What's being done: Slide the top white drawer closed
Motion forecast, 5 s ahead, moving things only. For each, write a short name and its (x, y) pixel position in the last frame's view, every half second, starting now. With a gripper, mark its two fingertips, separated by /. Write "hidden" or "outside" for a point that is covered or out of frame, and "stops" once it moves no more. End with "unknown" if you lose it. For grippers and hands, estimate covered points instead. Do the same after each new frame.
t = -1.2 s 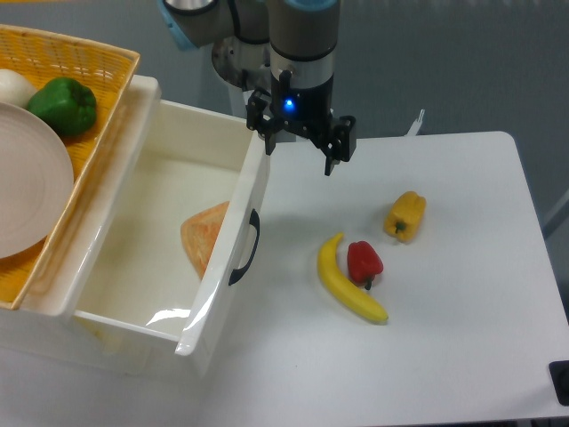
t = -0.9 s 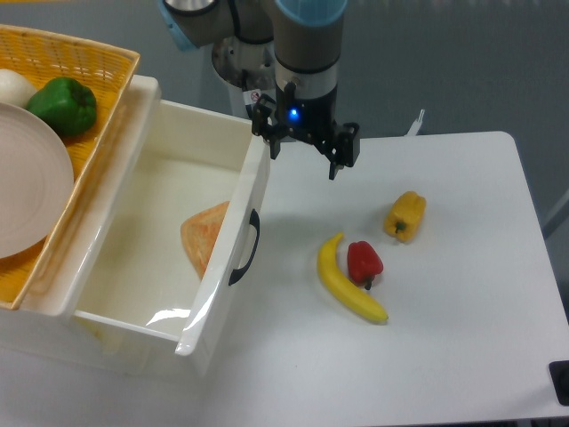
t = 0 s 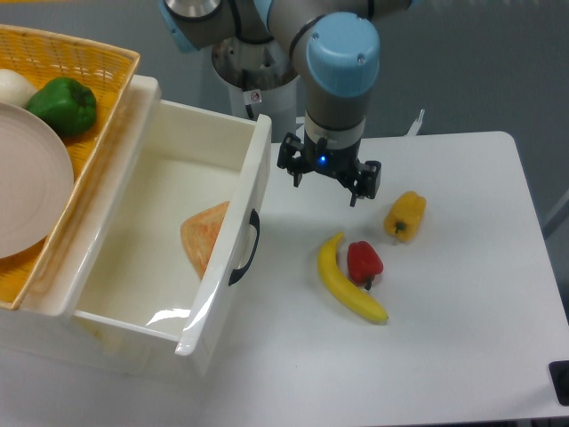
white drawer with black handle: (173, 230) (173, 230) (173, 230) (173, 230) (173, 230) (173, 230) (173, 230) (171, 229) (168, 228) (163, 227) (154, 225)
triangular orange bread: (206, 237) (206, 237) (206, 237) (206, 237) (206, 237) (206, 237) (206, 237) (204, 236) (200, 235) (193, 234) (182, 231)
gripper: (349, 199)/(298, 181) (359, 221)/(308, 204) (362, 247)/(313, 235) (353, 262)/(304, 254) (334, 273)/(287, 263) (324, 278)/(277, 267) (316, 281)/(270, 269) (313, 281)/(266, 269) (305, 282)/(258, 268) (300, 281)/(253, 267) (290, 281)/(243, 265)

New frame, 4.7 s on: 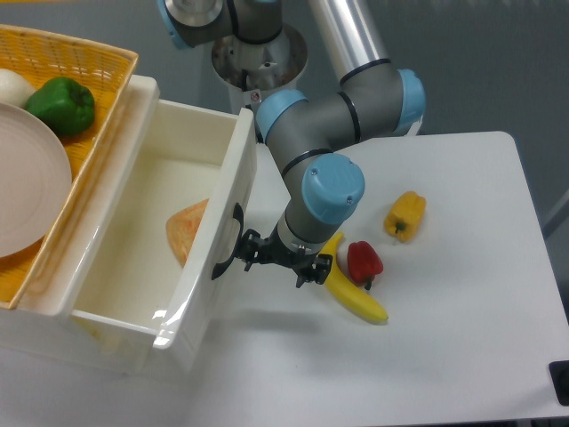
white drawer with black handle: (160, 226) (149, 224) (138, 221) (128, 218) (119, 216) (113, 214) (108, 213) stops
triangular orange bread: (190, 233) (175, 230) (161, 227) (145, 223) (133, 221) hidden hidden hidden hidden hidden hidden
gripper: (296, 281)/(248, 266) (285, 281)/(238, 265) (268, 279)/(220, 261) (250, 278)/(203, 257) (237, 277)/(191, 255) (226, 277)/(180, 254) (222, 276)/(176, 253) (230, 279)/(184, 256) (281, 281)/(236, 255) (346, 277)/(304, 246) (399, 260)/(361, 226)

